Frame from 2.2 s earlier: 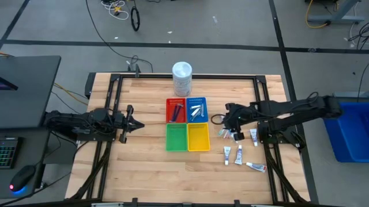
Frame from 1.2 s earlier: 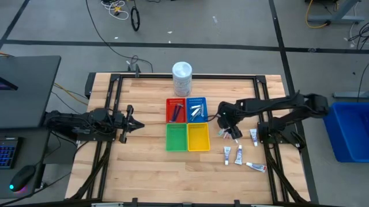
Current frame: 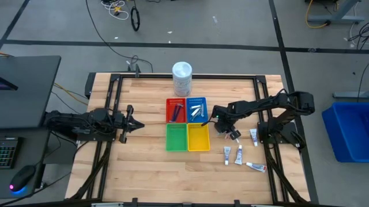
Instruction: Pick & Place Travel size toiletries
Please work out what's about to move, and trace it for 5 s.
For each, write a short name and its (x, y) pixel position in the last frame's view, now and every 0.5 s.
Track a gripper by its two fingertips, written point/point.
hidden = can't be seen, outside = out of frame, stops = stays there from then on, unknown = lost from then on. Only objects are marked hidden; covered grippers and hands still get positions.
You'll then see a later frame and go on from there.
green wrapped toothbrush: (228, 124) (228, 123) (229, 121) (229, 120) (226, 119) (222, 119) (216, 119) (205, 122) (193, 126) (190, 126) (189, 127)
robot's right gripper: (223, 131)/(221, 129) (223, 131)/(222, 130) (225, 129)/(224, 128) (224, 127)/(223, 126) (217, 126)/(217, 125) (211, 127)/(211, 125) (207, 125)/(206, 124) (194, 127)/(194, 126) (187, 137)/(186, 136) (184, 134)/(183, 133) (184, 134)/(183, 133)

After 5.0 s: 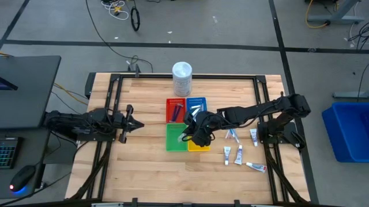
green wrapped toothbrush: (189, 127) (186, 126) (184, 126) (182, 129) (181, 131) (181, 131) (180, 133) stops
robot's right gripper: (184, 134)/(183, 133) (182, 133)/(181, 132) (174, 135)/(173, 134) (177, 138)/(176, 138) (176, 138)/(175, 137) (176, 137)/(174, 137) (178, 139)/(172, 135) (177, 138)/(171, 133) (180, 133)/(176, 127) (189, 130)/(186, 124) (204, 122)/(202, 115)

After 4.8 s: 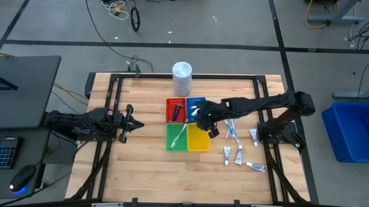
robot's right gripper: (198, 125)/(195, 118) (211, 120)/(210, 112) (220, 114)/(223, 106) (224, 116)/(227, 109) (226, 118)/(231, 112) (231, 120)/(237, 115) (229, 120)/(234, 115) (228, 121)/(233, 117) (229, 120)/(232, 118) stops

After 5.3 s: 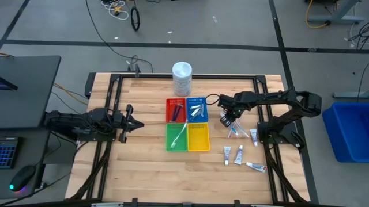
light blue wrapped toothbrush: (238, 126) (235, 122) (231, 116) (228, 108) (226, 106) (220, 110) (211, 111) (202, 112) (198, 118) (195, 123) (191, 129)
robot's right gripper: (230, 118)/(233, 116) (225, 112)/(227, 110) (223, 108)/(225, 106) (221, 98)/(223, 96) (217, 98)/(218, 95) (208, 107)/(209, 104) (200, 114)/(200, 110) (189, 118)/(189, 114) (186, 126)/(185, 122) (184, 137)/(182, 134) (184, 140)/(181, 137)

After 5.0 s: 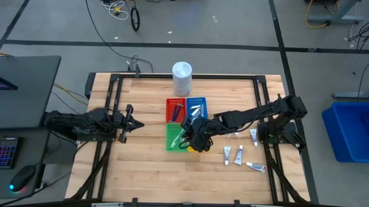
light blue wrapped toothbrush: (191, 129) (188, 129) (185, 128) (183, 129) (183, 131) (182, 131) (180, 131) (180, 129) (179, 128) (178, 129) (176, 130)
robot's right gripper: (184, 140)/(181, 137) (175, 139)/(172, 137) (176, 141)/(173, 139) (177, 143)/(174, 141) (177, 142)/(174, 140) (176, 142)/(174, 141) (177, 140)/(174, 139) (177, 138)/(174, 137) (176, 140)/(174, 140) (176, 141)/(171, 139) (178, 142)/(170, 139)

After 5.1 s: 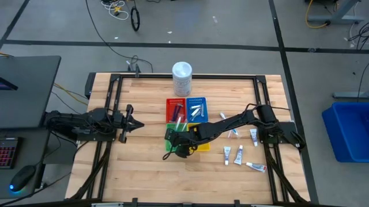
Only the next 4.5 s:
robot's right gripper: (178, 142)/(170, 139) (176, 139)/(171, 135) (176, 146)/(174, 144) (175, 140)/(175, 139) (184, 131)/(184, 130) (205, 123)/(205, 123) (216, 120)/(216, 119) (223, 117)/(224, 116) (223, 121)/(227, 116) (224, 123)/(228, 117)

